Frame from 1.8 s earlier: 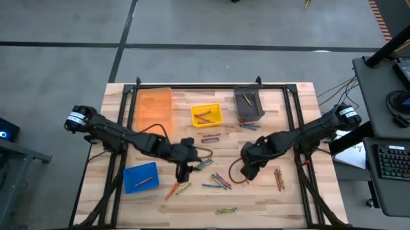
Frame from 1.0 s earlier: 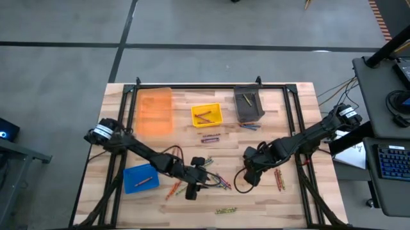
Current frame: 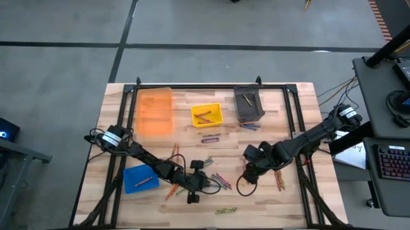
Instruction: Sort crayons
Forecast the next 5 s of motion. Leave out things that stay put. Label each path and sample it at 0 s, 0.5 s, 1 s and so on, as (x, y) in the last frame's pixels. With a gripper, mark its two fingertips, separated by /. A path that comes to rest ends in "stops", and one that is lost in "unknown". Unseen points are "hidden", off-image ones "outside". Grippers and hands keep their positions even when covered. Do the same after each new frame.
blue crayon: (211, 185) (206, 186) (198, 168) (197, 154) (193, 148) (190, 142) hidden hidden hidden hidden hidden
red crayon: hidden hidden (249, 170) (253, 169) (256, 168) stops
green crayon: (218, 182) (222, 172) (225, 164) (228, 158) stops
blue crayon: (220, 181) (225, 169) (229, 159) (231, 152) stops
magenta crayon: (224, 182) (231, 167) (236, 156) hidden hidden hidden hidden (235, 155) stops
reddish purple crayon: (224, 180) (231, 164) (236, 153) hidden hidden hidden hidden (235, 152) stops
robot's left gripper: (208, 184)/(208, 186) (203, 185)/(203, 185) (197, 167)/(197, 167) (191, 154)/(191, 154) (190, 150)/(190, 150) (179, 135)/(179, 135) (154, 107)/(154, 107) (155, 102)/(155, 102) (152, 99)/(154, 101) (164, 101)/(167, 104) (172, 132)/(174, 134)
robot's right gripper: (248, 166)/(250, 162) (247, 166)/(249, 161) (240, 151)/(242, 148) (241, 144)/(242, 144) (236, 149)/(236, 149) (236, 148)/(236, 148) (232, 143)/(232, 143) (231, 130)/(231, 130) (232, 122)/(232, 122) (232, 127)/(232, 127) (232, 127)/(232, 127)

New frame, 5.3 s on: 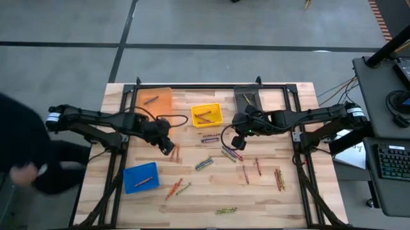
orange crayon: (177, 153) (177, 153) hidden hidden hidden hidden (184, 154) (186, 154) stops
robot's left gripper: (167, 142)/(170, 144) (167, 143)/(172, 148) (168, 147)/(174, 153) (170, 148)/(175, 153) (172, 150)/(173, 152) (172, 151)/(172, 151) (173, 149)/(173, 149) (174, 147)/(174, 147) (151, 163)/(151, 163) (139, 176)/(139, 176) (136, 177)/(136, 177)

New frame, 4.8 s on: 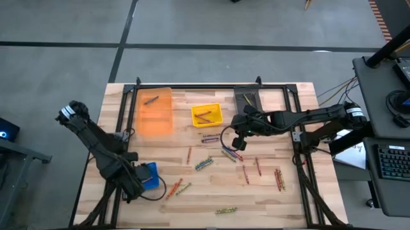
robot's left gripper: (136, 179)/(136, 179) (141, 174)/(141, 174) (141, 173)/(141, 173) (143, 172)/(143, 172) (142, 172)/(142, 172) (142, 172)/(143, 175) (158, 164)/(158, 167) (170, 139)/(170, 141) (177, 126)/(177, 128) (182, 124)/(183, 125) (188, 121)/(188, 122)
robot's right gripper: (231, 127)/(231, 127) (231, 127)/(231, 127) (231, 127)/(231, 127) (231, 127)/(231, 127) (231, 127)/(231, 127) (231, 127)/(231, 127) (231, 130)/(231, 130) (242, 139)/(242, 139) (255, 135)/(255, 135) (252, 138)/(252, 138) (263, 158)/(263, 158)

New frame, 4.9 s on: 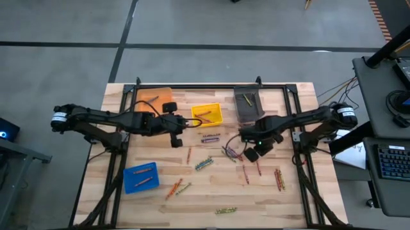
red crayon: (258, 167) (258, 167) (258, 167) (259, 167) (260, 164) (252, 149) hidden (209, 102) (207, 110) (207, 113) (207, 113)
robot's left gripper: (188, 122)/(188, 123) (187, 114)/(188, 116) (187, 111)/(188, 113) (188, 111)/(189, 112) (188, 111)/(189, 113) (188, 107)/(188, 109) (186, 91)/(187, 92) (185, 85)/(185, 86) stops
robot's right gripper: (262, 155)/(262, 155) (264, 161)/(265, 161) (257, 162)/(261, 160) (257, 161)/(261, 159) (258, 161)/(258, 160) (243, 132)/(243, 132) (219, 94)/(219, 94) (205, 98)/(205, 98) (207, 109)/(207, 109) (204, 111)/(204, 111) (204, 111)/(204, 111)

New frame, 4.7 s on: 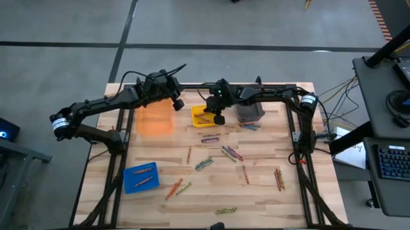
robot's left gripper: (184, 86)/(185, 88) (183, 87)/(184, 88) (183, 87)/(184, 88) (183, 87)/(184, 88) (184, 86)/(185, 87) (188, 93)/(189, 94) (186, 126)/(187, 127) (188, 149)/(189, 149) (187, 152)/(188, 153) (187, 148)/(188, 149) (188, 148)/(192, 151)
robot's right gripper: (204, 111)/(204, 111) (204, 111)/(204, 111) (204, 112)/(204, 109) (206, 112)/(206, 112) (205, 113)/(205, 113) (208, 115)/(208, 115) (222, 120)/(222, 120) (231, 132)/(231, 132) (235, 140)/(235, 140) stops

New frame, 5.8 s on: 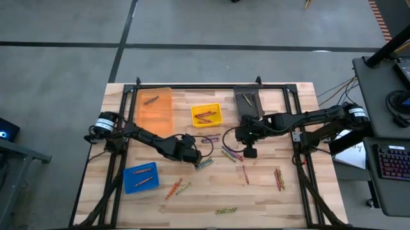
robot's left gripper: (188, 147)/(192, 150) (189, 148)/(190, 149) (193, 147)/(193, 147) (178, 149)/(178, 149) (156, 167)/(156, 167) (150, 173)/(150, 173) (150, 175)/(150, 175) (147, 173)/(147, 174) (149, 174)/(149, 178) (161, 154)/(161, 156) (174, 137)/(174, 137)
robot's right gripper: (237, 141)/(237, 141) (237, 141)/(237, 141) (237, 141)/(237, 141) (237, 141)/(237, 141) (231, 141)/(231, 141) (220, 136)/(220, 136) (215, 116)/(215, 116) (215, 114)/(215, 114) (220, 115)/(220, 115) (237, 124)/(237, 124) (251, 131)/(251, 131)

